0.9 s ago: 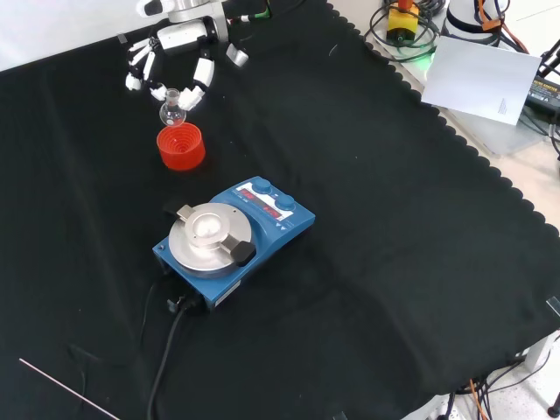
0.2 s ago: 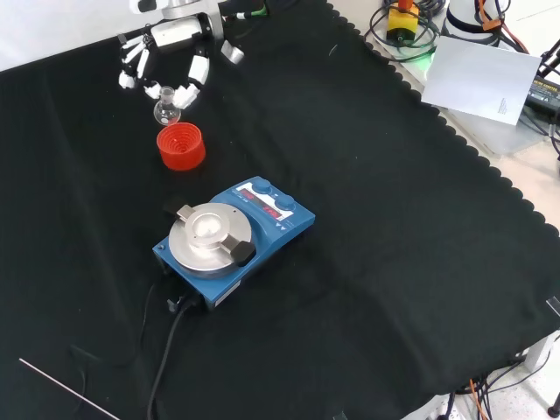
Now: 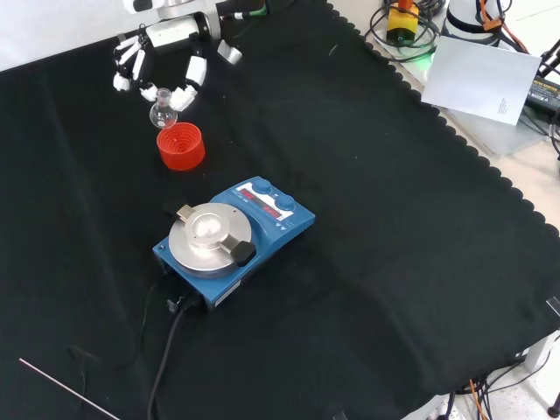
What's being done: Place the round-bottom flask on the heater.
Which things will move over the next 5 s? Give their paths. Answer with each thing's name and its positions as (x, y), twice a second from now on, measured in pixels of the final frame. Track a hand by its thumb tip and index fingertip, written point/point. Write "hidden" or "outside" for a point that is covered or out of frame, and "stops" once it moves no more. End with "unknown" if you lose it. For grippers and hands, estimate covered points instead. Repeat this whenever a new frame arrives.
round-bottom glass flask: (164, 110) (165, 122) (170, 138) (180, 160) (187, 178) (190, 191) (194, 201) (198, 209) (203, 214) (207, 219) (207, 220)
five-fingered robot hand: (175, 103)/(155, 96) (178, 113)/(157, 108) (184, 127)/(161, 123) (195, 148)/(171, 145) (202, 167)/(178, 166) (206, 180)/(182, 179) (209, 190)/(185, 190) (213, 197)/(189, 198) (218, 202)/(193, 204) (222, 207)/(198, 209) (220, 209)/(197, 210)

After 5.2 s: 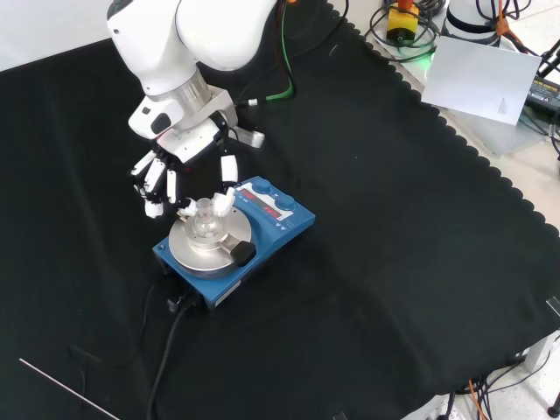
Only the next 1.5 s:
five-fingered robot hand: (219, 208)/(195, 210) (218, 205)/(185, 210) (223, 201)/(174, 209) (227, 194)/(174, 202)

